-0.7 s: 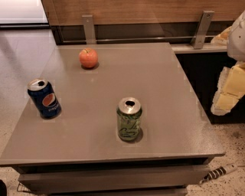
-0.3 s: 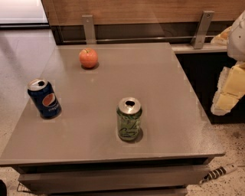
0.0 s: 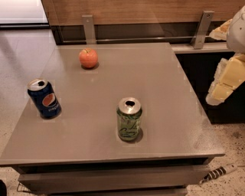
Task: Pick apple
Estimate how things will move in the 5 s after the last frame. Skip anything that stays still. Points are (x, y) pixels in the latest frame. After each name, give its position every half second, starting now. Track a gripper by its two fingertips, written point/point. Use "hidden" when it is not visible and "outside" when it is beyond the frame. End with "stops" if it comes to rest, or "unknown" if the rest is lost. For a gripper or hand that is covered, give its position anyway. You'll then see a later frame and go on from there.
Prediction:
robot gripper: (210, 102)/(210, 35) (183, 81)/(197, 27) (163, 67)/(185, 19) (147, 56)/(174, 13) (131, 57)/(157, 17) (112, 66)/(138, 30) (98, 70)/(125, 40) (87, 72)/(116, 48) (83, 72)/(113, 50) (82, 70)/(111, 48) (80, 67)/(107, 45)

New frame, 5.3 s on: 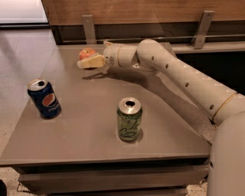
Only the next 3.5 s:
red apple: (88, 58) (88, 58) (88, 58) (88, 58) (87, 58) (86, 58) (85, 55) (85, 51)
robot gripper: (79, 65)/(105, 42) (78, 66)/(103, 46) (76, 67)/(101, 49) (78, 62)/(90, 51) (78, 61)/(87, 52) (77, 62)/(86, 52) (77, 58)/(85, 48) (76, 55)/(85, 44)

